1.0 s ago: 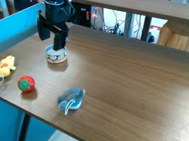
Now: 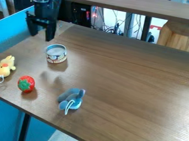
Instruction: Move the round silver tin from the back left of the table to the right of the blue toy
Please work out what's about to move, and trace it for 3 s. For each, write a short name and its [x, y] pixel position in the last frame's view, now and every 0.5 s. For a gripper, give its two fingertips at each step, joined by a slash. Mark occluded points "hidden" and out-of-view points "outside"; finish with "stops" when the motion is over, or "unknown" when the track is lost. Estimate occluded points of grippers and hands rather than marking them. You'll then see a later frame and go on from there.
round silver tin: [56, 54] [56, 54] [57, 54] [67, 63] [101, 75] [121, 83] [126, 85]
black robot gripper: [34, 35]/[48, 41] [33, 42]/[47, 49] [41, 47]/[55, 54] [48, 57]/[64, 63] [82, 71]/[98, 76] [103, 80]/[122, 85] [104, 68]/[125, 72]

